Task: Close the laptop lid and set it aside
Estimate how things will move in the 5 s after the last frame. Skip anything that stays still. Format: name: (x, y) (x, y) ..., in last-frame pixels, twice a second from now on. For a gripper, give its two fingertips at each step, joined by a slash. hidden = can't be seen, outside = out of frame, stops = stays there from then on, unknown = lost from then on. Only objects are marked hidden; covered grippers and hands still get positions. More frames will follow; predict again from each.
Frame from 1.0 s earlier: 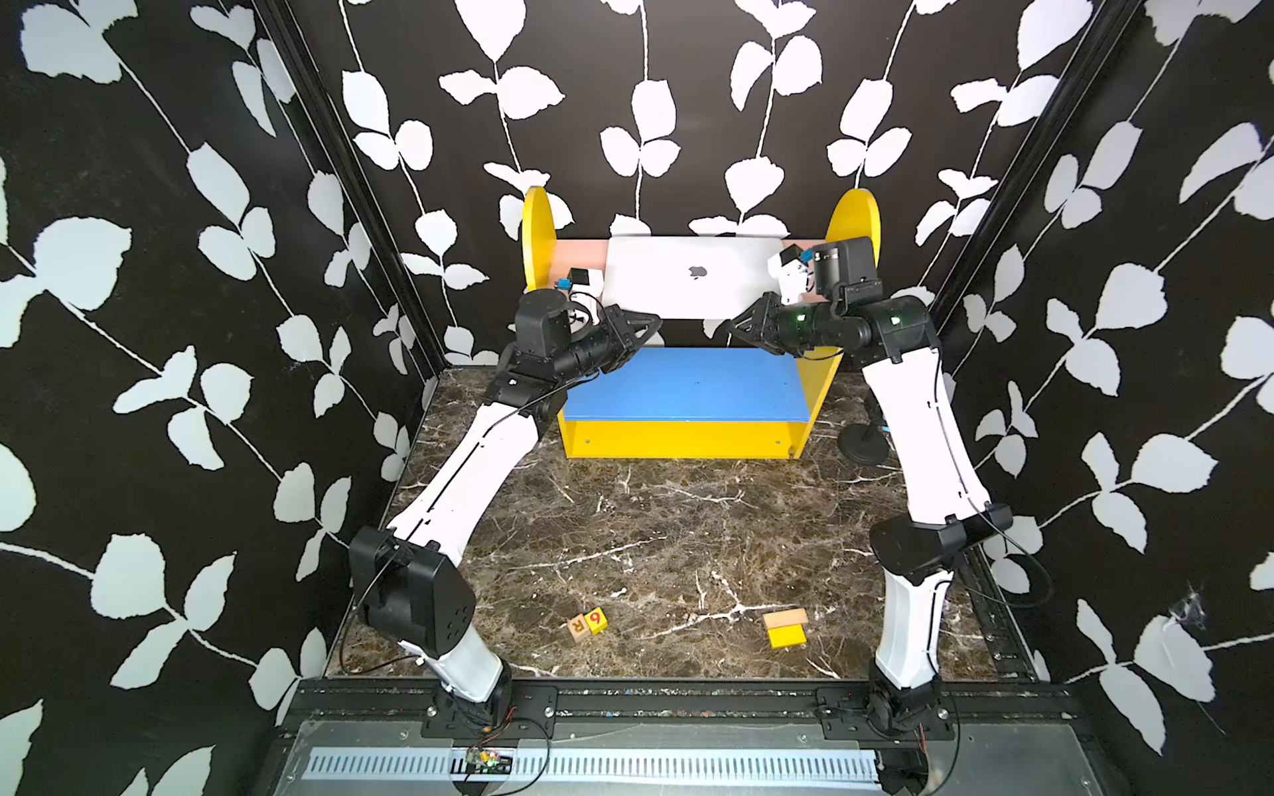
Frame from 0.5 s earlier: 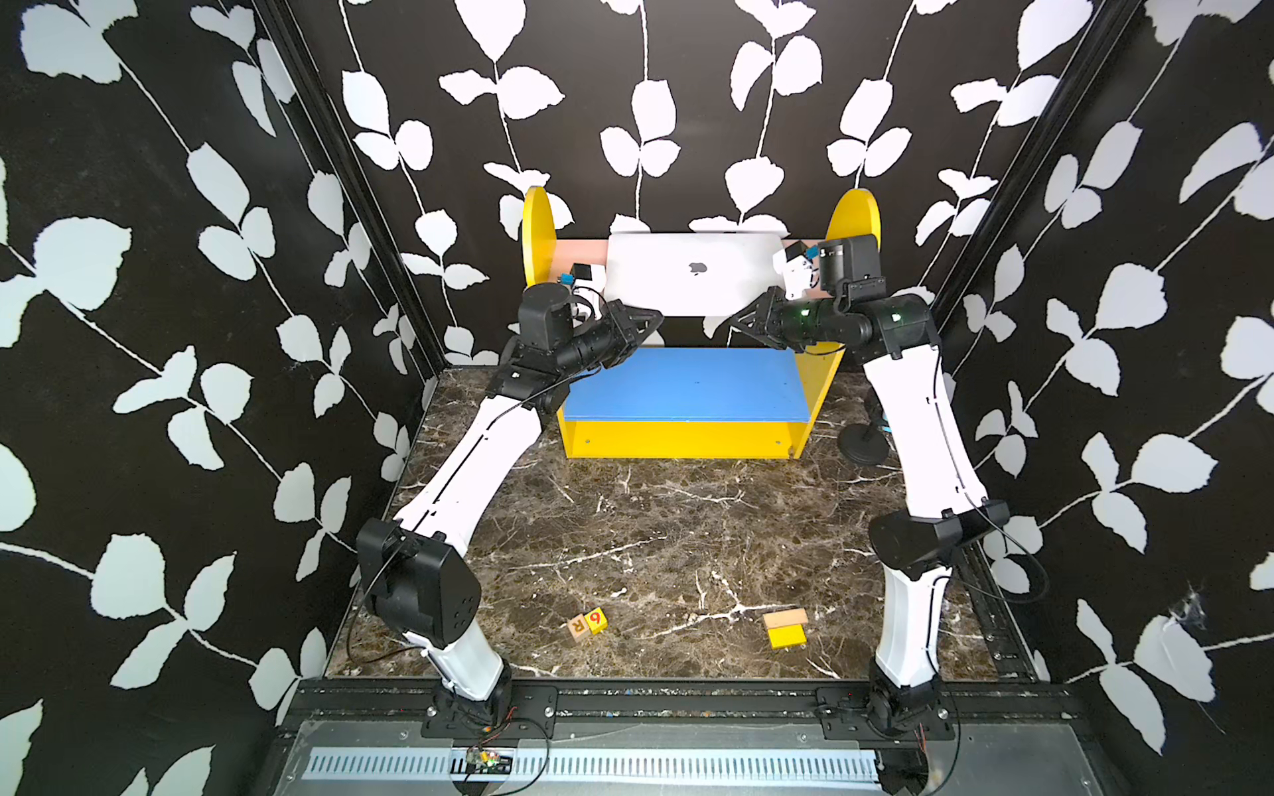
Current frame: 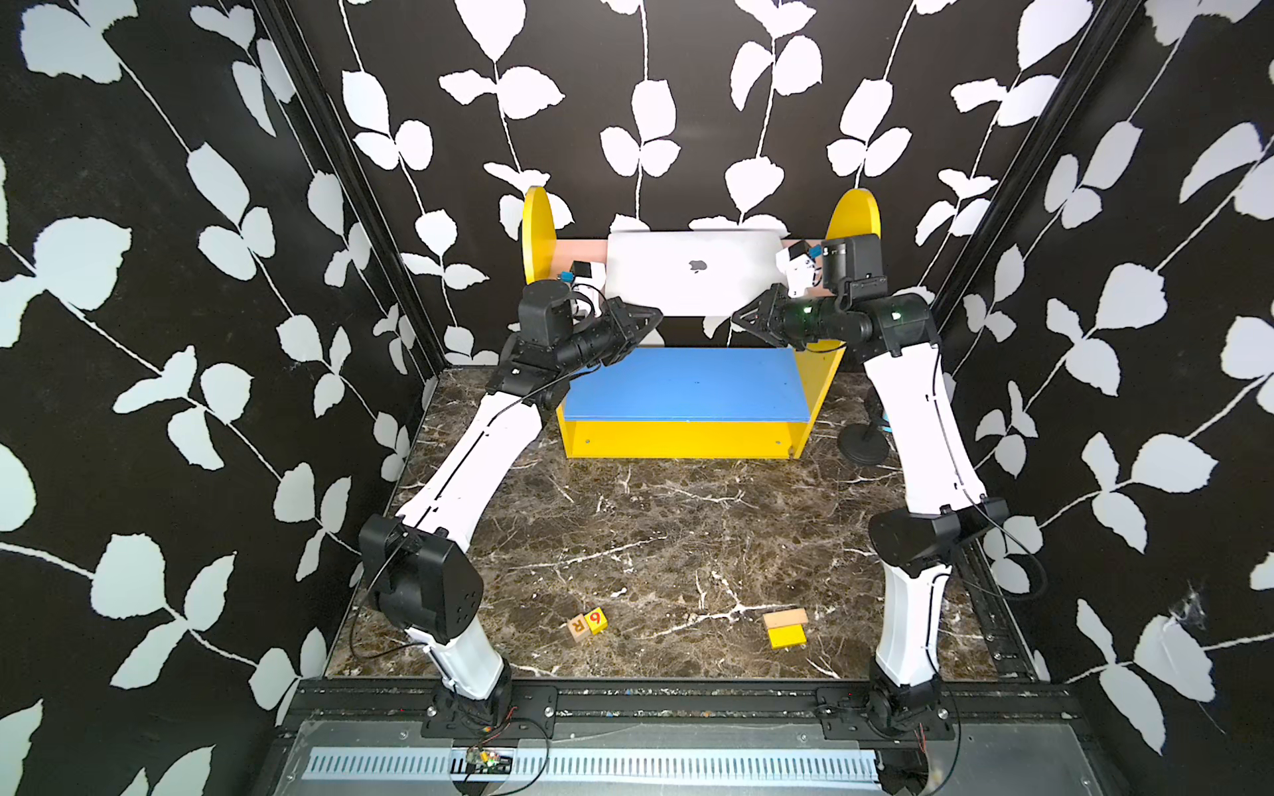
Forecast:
robot's left gripper: (656, 313)/(658, 311) (653, 310)/(655, 307) (653, 308)/(655, 306) (653, 309)/(657, 304) (643, 314)/(650, 305) (629, 321)/(640, 310) (601, 356)/(630, 349) (533, 405)/(582, 404) (494, 444)/(550, 435) (479, 474)/(534, 461) (477, 482)/(531, 474)
robot's right gripper: (736, 315)/(743, 321) (735, 314)/(743, 320) (736, 314)/(743, 320) (735, 313)/(744, 320) (748, 309)/(759, 318) (760, 329)/(776, 339) (782, 362)/(809, 369) (798, 409)/(846, 405) (825, 455)/(883, 456) (838, 480)/(896, 489) (843, 497)/(898, 508)

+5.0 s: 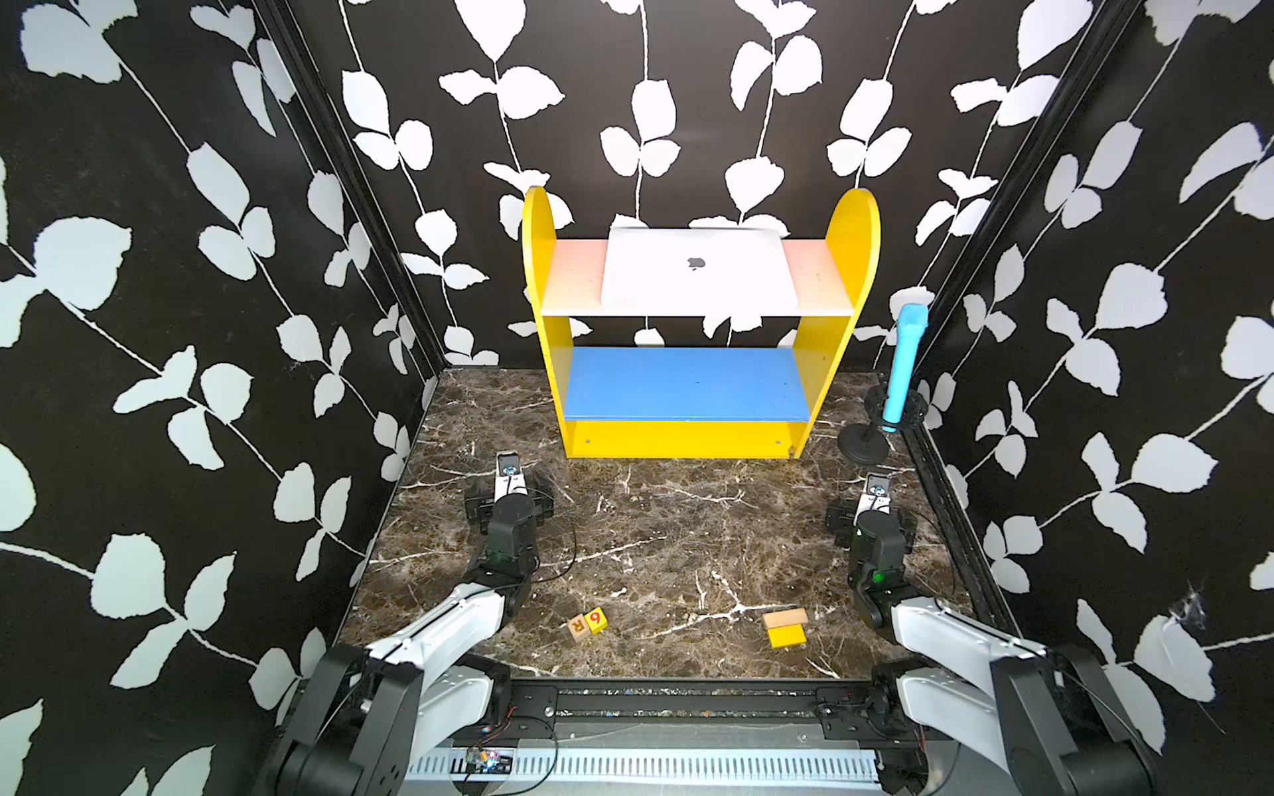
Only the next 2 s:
robot's right gripper: (843, 497)/(898, 508) (833, 484)/(887, 489) stops

